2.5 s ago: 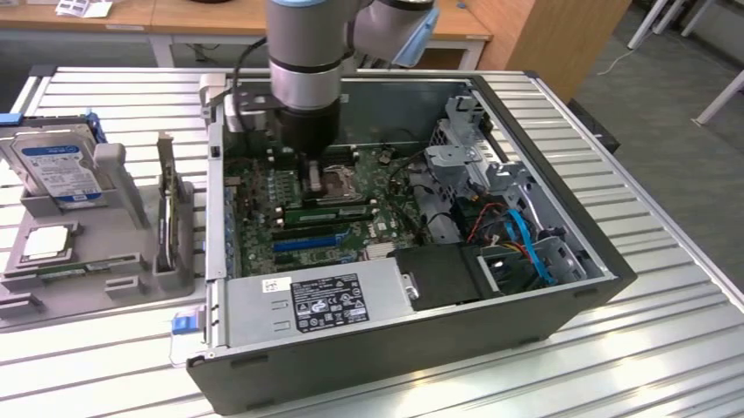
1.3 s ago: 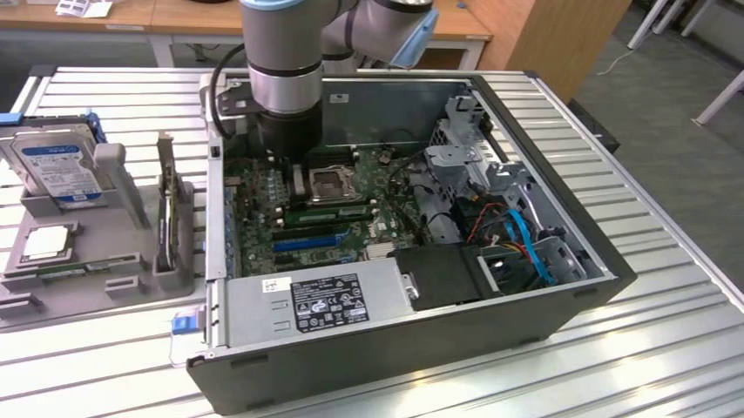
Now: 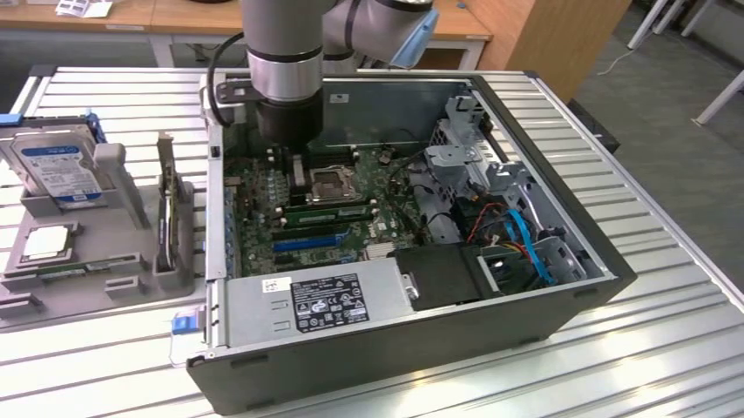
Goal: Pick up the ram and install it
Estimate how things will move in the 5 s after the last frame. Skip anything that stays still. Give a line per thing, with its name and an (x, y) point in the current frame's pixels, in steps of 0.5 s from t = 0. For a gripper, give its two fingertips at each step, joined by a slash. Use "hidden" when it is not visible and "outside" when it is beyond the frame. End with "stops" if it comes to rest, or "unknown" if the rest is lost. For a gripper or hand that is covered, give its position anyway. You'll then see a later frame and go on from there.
gripper: (296, 204)/(296, 205) (298, 204)/(298, 204) (302, 203)/(302, 203) (308, 201)/(308, 202) (316, 201)/(316, 201) (324, 200)/(324, 201) (331, 200)/(331, 200) (332, 193)/(332, 194) (333, 182)/(333, 182) (334, 170)/(335, 170) (336, 157)/(336, 157)

